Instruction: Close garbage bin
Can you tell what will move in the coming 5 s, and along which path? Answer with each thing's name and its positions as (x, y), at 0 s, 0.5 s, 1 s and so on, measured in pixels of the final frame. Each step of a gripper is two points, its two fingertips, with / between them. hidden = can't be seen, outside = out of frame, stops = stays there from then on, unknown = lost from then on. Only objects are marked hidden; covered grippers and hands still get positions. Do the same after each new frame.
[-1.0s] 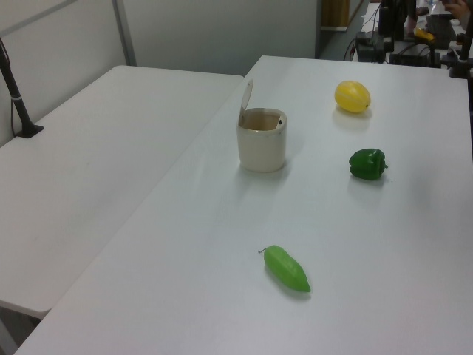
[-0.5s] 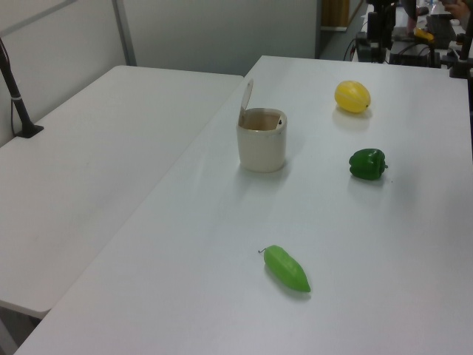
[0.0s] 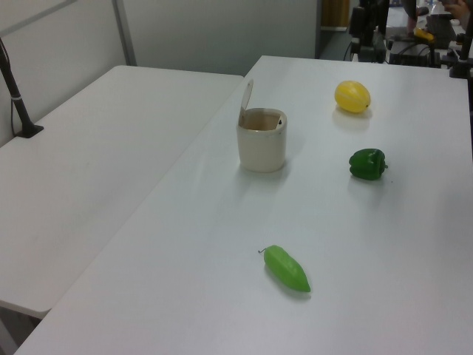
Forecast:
cream garbage bin lid: (246, 102) (246, 102) (246, 102) (246, 102) (246, 102) (248, 102) (254, 109) (258, 116) (261, 119) stops
gripper: (365, 46)/(354, 53) (318, 48)/(314, 51) (271, 49)/(271, 49) (247, 59)/(247, 59) (245, 72)/(245, 72) (247, 81)/(247, 82) (265, 94)/(265, 94) (270, 107)/(270, 107) (272, 119)/(272, 119) (274, 117)/(274, 117) (318, 86)/(317, 86)

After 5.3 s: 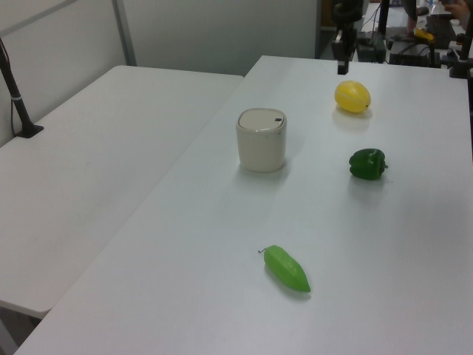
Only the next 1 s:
gripper: (345, 73)/(343, 74) (379, 60)/(371, 68) (392, 50)/(379, 63)

